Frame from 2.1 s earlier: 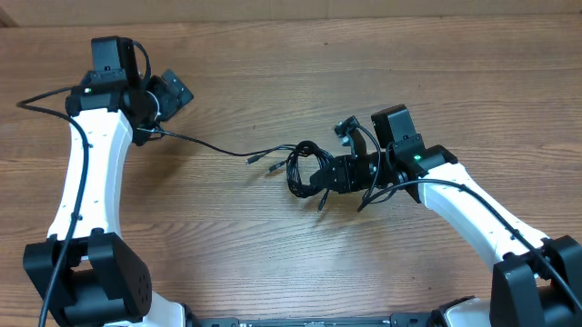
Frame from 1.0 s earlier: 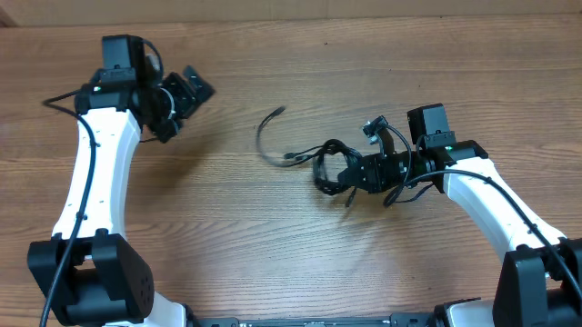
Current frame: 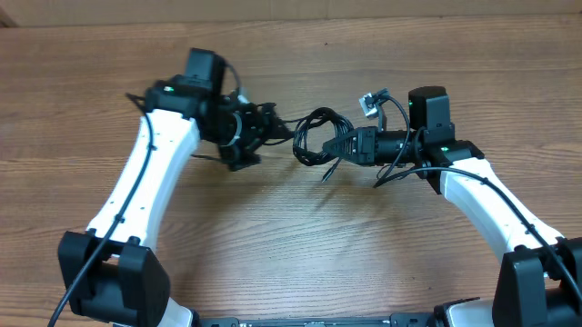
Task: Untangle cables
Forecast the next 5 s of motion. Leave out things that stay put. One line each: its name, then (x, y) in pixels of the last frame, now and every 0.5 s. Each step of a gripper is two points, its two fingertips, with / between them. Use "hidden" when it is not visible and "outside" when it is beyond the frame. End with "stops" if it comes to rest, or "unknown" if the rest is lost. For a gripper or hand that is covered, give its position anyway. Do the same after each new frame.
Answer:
tangled black cables: (318, 137) (312, 140) (298, 146) (261, 148) (255, 159) (254, 166) (253, 170) (253, 173) (261, 175) (258, 169) (248, 157)
robot's left gripper: (264, 159)/(293, 134) (279, 178)/(309, 150) (294, 161)/(295, 160) (243, 159)/(244, 159) (240, 168)/(241, 168) (240, 173)/(241, 172) (239, 178)/(240, 178) (240, 178)/(241, 178) (246, 172)/(247, 172) (246, 175)/(247, 175) (220, 157)/(221, 157)
robot's right gripper: (326, 148)/(326, 148) (318, 148)/(318, 148) (314, 153)/(314, 153) (325, 153)/(337, 153) (325, 156)/(349, 155) (323, 157)/(352, 156) (321, 150)/(348, 146) (307, 161)/(329, 150) (282, 177)/(297, 163) (283, 176)/(283, 175) (306, 194)/(306, 194)

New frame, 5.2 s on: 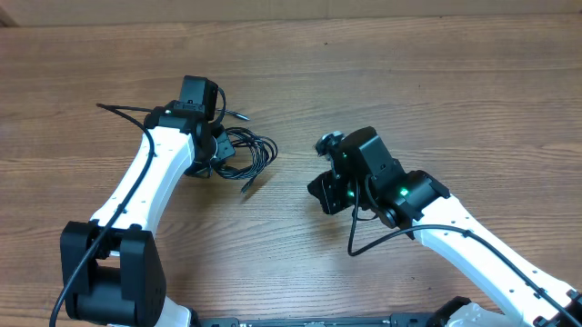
tangled black cables: (244, 153) (248, 156) (255, 162) (257, 162) (260, 163) (262, 164) (266, 166) (277, 164) (282, 167) stops
robot's left gripper: (214, 160)/(215, 160) (221, 163)/(222, 163) (236, 165)/(237, 164) (242, 165)/(242, 165) (242, 165)/(243, 165) (242, 167)/(243, 167) (248, 169)/(249, 169) (266, 177)/(266, 177) (257, 174)/(258, 174) (258, 166)/(259, 166) (258, 167)/(259, 167)
robot's right gripper: (311, 187)/(314, 186) (288, 165)/(301, 153) (268, 166)/(278, 152) (277, 174)/(283, 166) (278, 167)/(285, 158) (287, 156)/(299, 145) (291, 159)/(305, 145) (310, 141)/(327, 133) (369, 121)/(390, 121) (339, 143)/(363, 134) (301, 174)/(318, 150)

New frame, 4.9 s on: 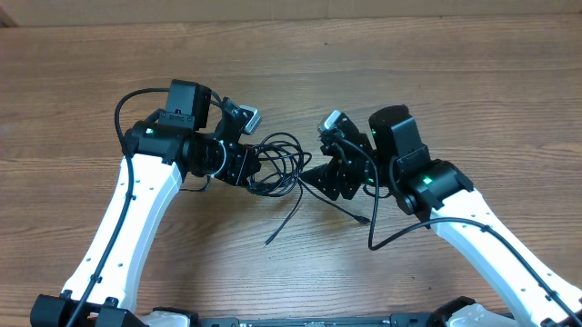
tangled black cables: (280, 170) (278, 165) (276, 159) (274, 153) (245, 129) (247, 131) (257, 143) (261, 154) (265, 158) (271, 161) (272, 164)
robot's left gripper: (258, 167)/(259, 167) (258, 167)/(259, 167) (258, 168)/(258, 168) (251, 150)/(252, 150) (210, 130)/(211, 130) (220, 130)/(220, 130) (230, 142)/(231, 142) (234, 146)/(234, 146) (237, 149)/(237, 149) (247, 151)/(248, 151) (249, 151)/(250, 151)
robot's right gripper: (303, 175)/(320, 151) (284, 179)/(294, 158) (286, 177)/(292, 166) (308, 157)/(308, 157) (360, 130)/(360, 130) (342, 132)/(357, 129) (300, 158)/(323, 134) (303, 146)/(307, 141) (300, 151)/(301, 149) (288, 156)/(295, 144) (275, 158)/(285, 144)

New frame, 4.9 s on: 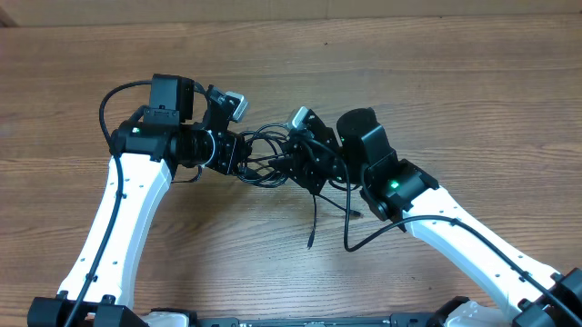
tangled black cables: (272, 163) (273, 166) (272, 165) (272, 159) (262, 135) (262, 135) (265, 134) (266, 133) (271, 136) (278, 142) (287, 149)
robot's left gripper: (249, 151)/(250, 151) (249, 154)/(250, 154) (250, 152)/(250, 153) (243, 147)/(243, 147) (234, 134)/(234, 134) (231, 137)/(232, 136) (240, 143)/(241, 143) (241, 144)/(241, 143) (241, 137)/(242, 137) (257, 138)/(258, 138) (263, 139)/(264, 139)
robot's right gripper: (273, 161)/(281, 148) (277, 154)/(288, 138) (283, 174)/(288, 166) (284, 162)/(284, 162) (303, 157)/(303, 157) (313, 145)/(346, 130) (309, 151)/(346, 147) (309, 148)/(346, 156) (306, 145)/(340, 154) (293, 152)/(326, 143) (280, 158)/(301, 145)

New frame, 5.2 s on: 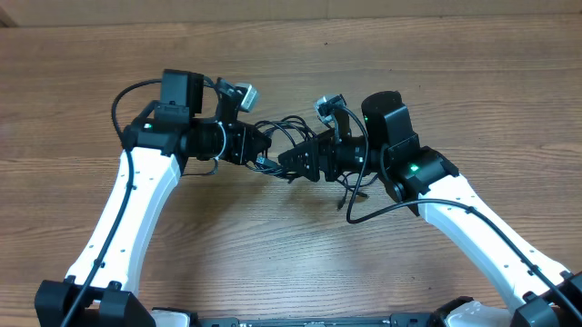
tangled black cables: (290, 152) (291, 152) (292, 153) (293, 153) (294, 156) (288, 157) (292, 180) (297, 197) (298, 197) (299, 198) (298, 204)
robot's left gripper: (269, 143)/(270, 143) (257, 141)/(269, 142) (231, 143)/(269, 139) (235, 158)/(268, 135) (264, 167)/(279, 142) (256, 171)/(263, 161) (241, 165)/(265, 148) (235, 188)/(271, 166) (218, 204)/(253, 186) (229, 214)/(249, 204) (237, 204)/(238, 204)
robot's right gripper: (282, 159)/(296, 149) (285, 157)/(285, 157) (285, 151)/(285, 151) (291, 141)/(292, 141) (293, 139)/(293, 139) (288, 131)/(288, 131) (288, 123)/(292, 127) (315, 143)/(337, 154) (327, 144)/(355, 157) stops

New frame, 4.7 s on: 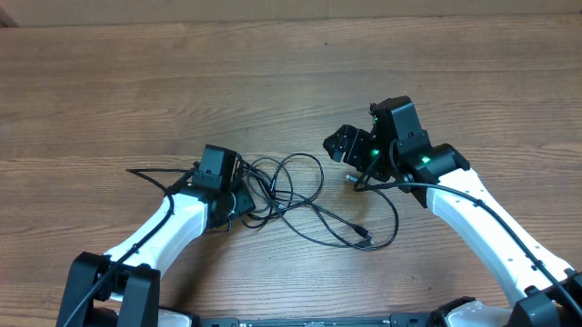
tangled black cables: (298, 199) (297, 208) (285, 183) (291, 174) (281, 152) (284, 135) (268, 146) (271, 149) (275, 150) (275, 154) (268, 149)
robot's left gripper: (232, 210)/(249, 201) (235, 207)/(236, 206) (236, 165)/(238, 164) (251, 152)/(253, 152) (234, 145)/(236, 145) (202, 137)/(203, 137) (173, 131)/(180, 128) (215, 124)/(216, 124) (230, 135)/(252, 127) (228, 174)/(266, 164) (241, 129)/(279, 119)
robot's right gripper: (328, 145)/(357, 158) (330, 152)/(360, 166) (302, 193)/(330, 186) (270, 156)/(298, 150) (317, 153)/(351, 166) (349, 139)/(385, 158) (385, 140)/(418, 158) (355, 148)/(383, 157) (330, 153)/(351, 159) (328, 153)/(351, 160) (331, 156)/(356, 164)

